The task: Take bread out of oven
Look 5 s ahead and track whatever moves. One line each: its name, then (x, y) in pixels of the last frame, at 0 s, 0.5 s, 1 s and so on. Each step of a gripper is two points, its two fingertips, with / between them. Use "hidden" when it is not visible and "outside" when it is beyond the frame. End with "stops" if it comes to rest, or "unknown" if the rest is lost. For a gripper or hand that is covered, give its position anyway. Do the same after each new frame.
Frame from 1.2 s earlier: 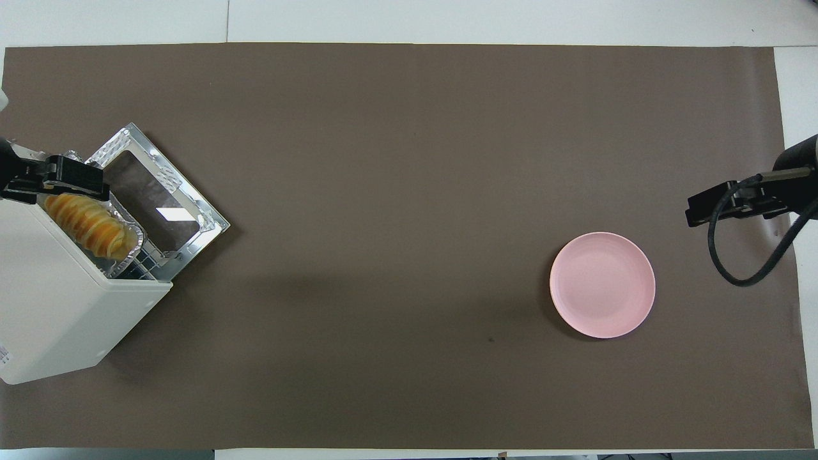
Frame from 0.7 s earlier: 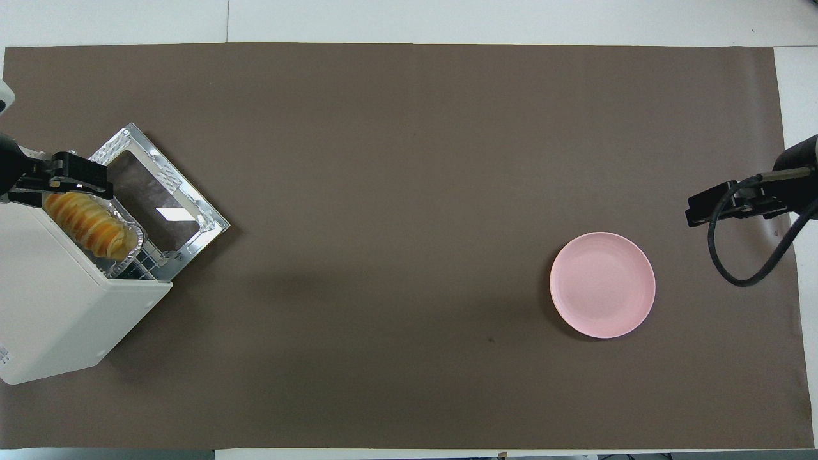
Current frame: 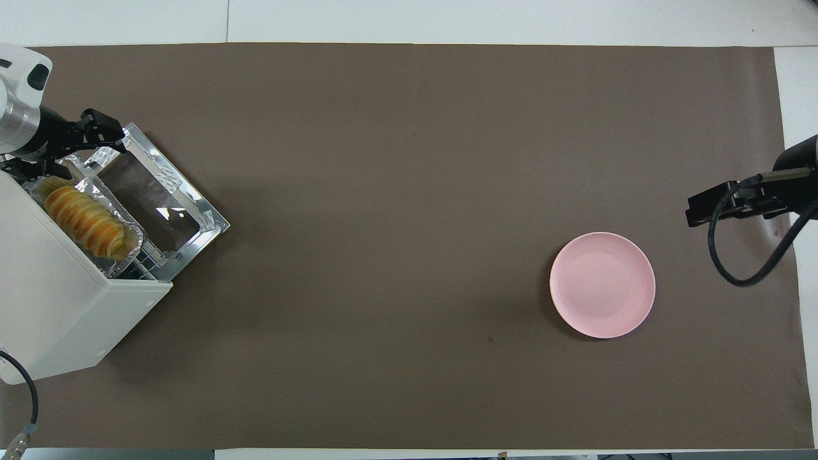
foil tray: (87, 224) (87, 224) (122, 214) (159, 204) (261, 213) (330, 225) (348, 229) (348, 229) (348, 229) (357, 219) (415, 182)
golden ridged bread: (87, 221) (87, 221) (124, 208) (163, 195) hidden hidden (350, 226) (350, 226) (350, 226) (359, 216) (415, 182)
robot's left gripper: (117, 146)/(66, 171) (137, 166)/(92, 192) (130, 195)/(123, 199) (193, 172)/(192, 172) (340, 210)/(339, 210) (379, 223)/(376, 222) (354, 189)/(311, 194) (162, 188)/(100, 197) (90, 242)/(22, 249) (107, 229)/(40, 234) (96, 227)/(26, 232)
robot's right gripper: (763, 210)/(692, 218) (763, 210)/(692, 218) (772, 211)/(701, 217) (765, 206)/(694, 213) (673, 200)/(612, 209) (662, 200)/(602, 210) (647, 198)/(586, 206) (472, 216)/(418, 214) (411, 214)/(367, 211) (394, 212)/(385, 211) (447, 163)/(446, 163)

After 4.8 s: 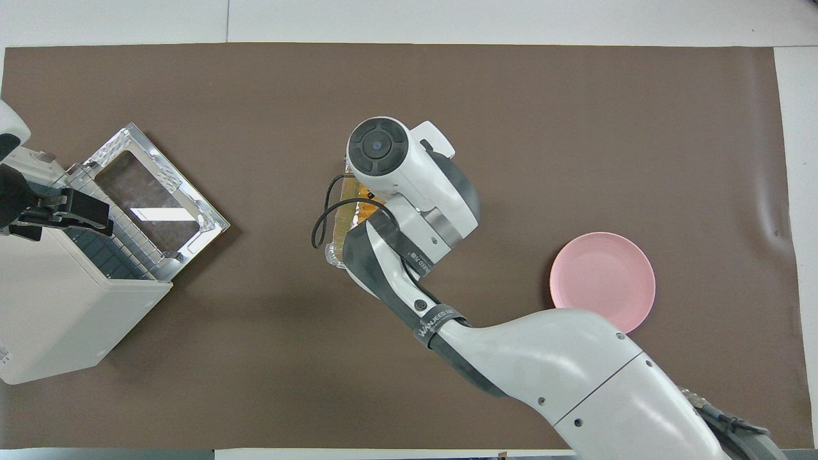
foil tray: (367, 208) (465, 156) (567, 134) stops
golden ridged bread: (368, 206) (465, 157) (560, 137) (560, 137) (560, 137) (560, 137) (566, 139) (596, 171) (602, 254) (589, 278) (591, 282)
robot's right gripper: (412, 192)/(411, 192) (506, 135)/(505, 135) (588, 113)/(587, 113) (600, 117)/(579, 121) (582, 117)/(540, 126) (577, 129)/(539, 138) (569, 138)/(559, 140) (598, 167)/(591, 168) (604, 263)/(597, 264) (589, 278)/(582, 279) (636, 262)/(591, 269)

